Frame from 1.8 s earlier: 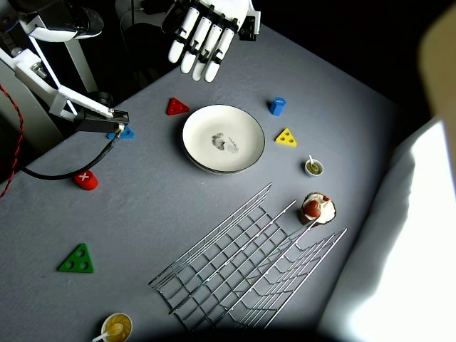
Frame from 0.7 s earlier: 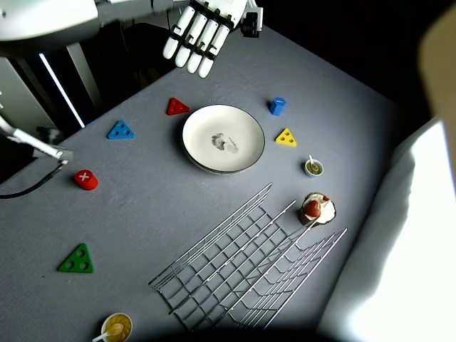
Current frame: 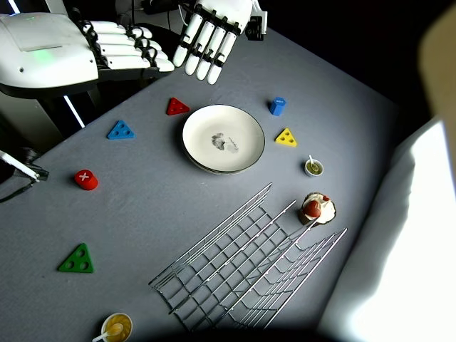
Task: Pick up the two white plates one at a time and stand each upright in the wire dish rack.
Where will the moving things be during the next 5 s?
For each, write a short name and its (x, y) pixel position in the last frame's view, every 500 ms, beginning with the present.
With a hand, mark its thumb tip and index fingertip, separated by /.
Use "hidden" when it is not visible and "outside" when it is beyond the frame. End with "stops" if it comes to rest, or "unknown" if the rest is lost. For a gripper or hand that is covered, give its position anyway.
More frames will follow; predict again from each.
white plate with dark rim: (224, 139) (224, 139) (224, 139) (224, 139) (224, 139) (224, 139) (221, 142) (217, 148) (212, 154) (205, 160) (205, 160)
left robot hand: (100, 70)/(151, 33) (112, 113)/(165, 83) (117, 126)/(168, 98) (120, 132)/(175, 103) (126, 143)/(184, 113) (129, 146)/(188, 117) (131, 146)/(190, 117) (132, 147)/(192, 116) (135, 152)/(196, 116) (142, 173)/(205, 119) (161, 181)/(215, 133)
right robot hand: (164, 0)/(177, 65) (165, 10)/(188, 70) (173, 28)/(201, 87) (181, 45)/(208, 105) (188, 59)/(215, 116) (192, 64)/(218, 119) (187, 68)/(213, 123) (178, 76)/(206, 130) (170, 83)/(199, 138) (163, 89)/(191, 147) (164, 89)/(191, 146)

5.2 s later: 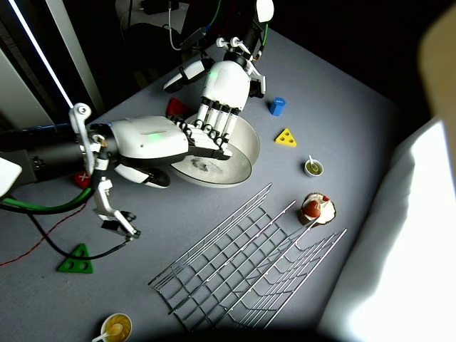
white plate with dark rim: (205, 160) (205, 160) (204, 158) (209, 150) (219, 139) (230, 144) (247, 175) (243, 225) (239, 255) (242, 260) (250, 263)
left robot hand: (168, 184)/(219, 139) (176, 187)/(222, 157) (178, 178)/(212, 156) (187, 158)/(220, 144) (196, 142)/(230, 129) (206, 140)/(245, 120) (222, 153)/(274, 131) (228, 189)/(288, 185) (229, 218)/(288, 226) (235, 224)/(294, 235) (245, 227)/(301, 239)
right robot hand: (165, 89)/(191, 146) (165, 89)/(191, 146) (165, 88)/(192, 145) (188, 76)/(226, 131) (206, 60)/(251, 116) (211, 53)/(258, 110) (207, 51)/(255, 103) (210, 51)/(257, 102) (213, 46)/(255, 97) (195, 32)/(217, 89) (192, 38)/(208, 94)

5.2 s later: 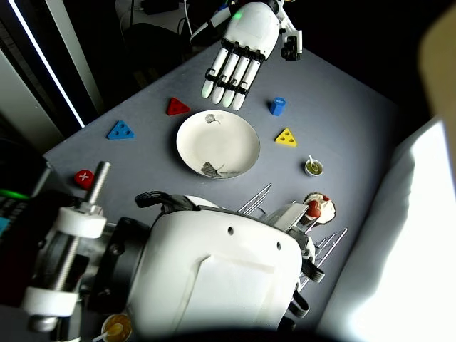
white plate with dark rim: (254, 264) (253, 266) (249, 270) (249, 272) (247, 275) hidden (247, 275) stops
white plate with leaf pattern: (218, 144) (218, 144) (218, 144) (218, 144) (218, 144) (218, 144) hidden (221, 139) (223, 133) stops
left robot hand: (249, 228)/(304, 241) (252, 231)/(300, 243) (251, 233)/(295, 249) (255, 221)/(303, 251) (266, 187)/(328, 242) (256, 164)/(354, 194) (194, 158)/(293, 109) (166, 176)/(246, 109) (172, 179)/(233, 113) (178, 170)/(233, 115) (177, 161)/(231, 115)
right robot hand: (191, 41)/(204, 96) (192, 42)/(205, 98) (192, 45)/(203, 101) (192, 49)/(203, 105) (191, 52)/(202, 108) (196, 61)/(210, 114) (198, 66)/(216, 114) (197, 68)/(216, 116) (196, 70)/(215, 120) stops

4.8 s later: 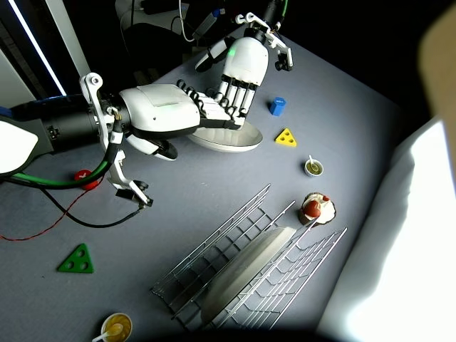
white plate with leaf pattern: (223, 133) (224, 135) (226, 134) (227, 132) (227, 130) (229, 122) (228, 116) (228, 115) (229, 114) (232, 122) (238, 141)
left robot hand: (176, 156)/(229, 108) (179, 170)/(232, 125) (199, 156)/(240, 126) (207, 148)/(236, 122) (205, 133)/(233, 112) (208, 115)/(238, 100) (210, 104)/(245, 87) (210, 98)/(251, 81) (210, 95)/(256, 77) (210, 98)/(262, 80) (210, 110)/(267, 92)
right robot hand: (196, 70)/(215, 120) (196, 70)/(214, 120) (196, 69)/(215, 120) (198, 68)/(222, 119) (201, 64)/(239, 118) (207, 54)/(242, 110) (208, 52)/(242, 109) (213, 56)/(247, 111) (220, 61)/(253, 115) (225, 68)/(259, 121) (228, 77)/(264, 129)

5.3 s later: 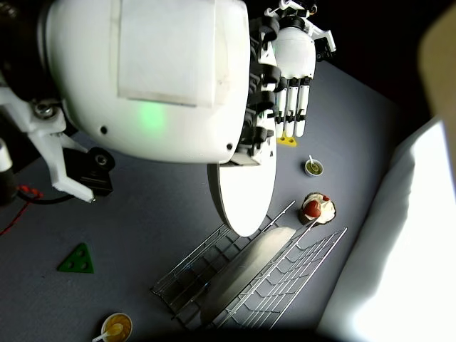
white plate with leaf pattern: (242, 153) (224, 173) (209, 192) (208, 209) (207, 226) (214, 224) (222, 217) (226, 207) (231, 197) (220, 190) (208, 198)
left robot hand: (210, 118)/(269, 100) (192, 135)/(252, 119) (178, 154)/(239, 140) (180, 179)/(238, 172) (181, 203)/(238, 203) (190, 201)/(248, 202) (199, 192)/(260, 192) (203, 181)/(266, 176) (206, 170)/(271, 159) (192, 165)/(258, 151) (180, 175)/(242, 164)
right robot hand: (229, 82)/(267, 134) (225, 86)/(258, 136) (222, 89)/(253, 138) (224, 91)/(259, 139) (227, 92)/(265, 140) (228, 96)/(268, 143) (228, 100)/(269, 145) (226, 99)/(266, 145) stops

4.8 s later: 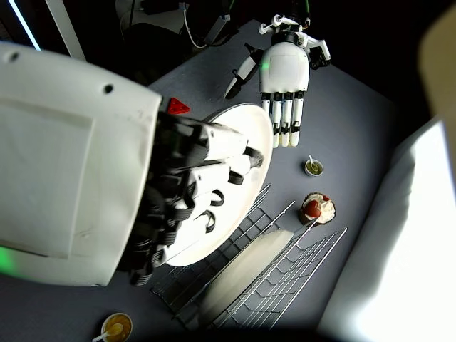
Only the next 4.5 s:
white plate with dark rim: (245, 277) (245, 277) (245, 277) (245, 277) (245, 277) (245, 277) (245, 277) (245, 277) (245, 277) (259, 289)
white plate with leaf pattern: (212, 185) (203, 217) (210, 229) (216, 229) (227, 233) (233, 238) (233, 242) (229, 247) (222, 252) (221, 259)
left robot hand: (182, 164)/(247, 148) (179, 191)/(234, 189) (187, 201)/(240, 212) (200, 200)/(248, 212) (212, 204)/(255, 217) (222, 211)/(261, 222) (223, 216)/(259, 226) (222, 217)/(256, 229) (213, 223)/(248, 235) (244, 173)/(301, 247)

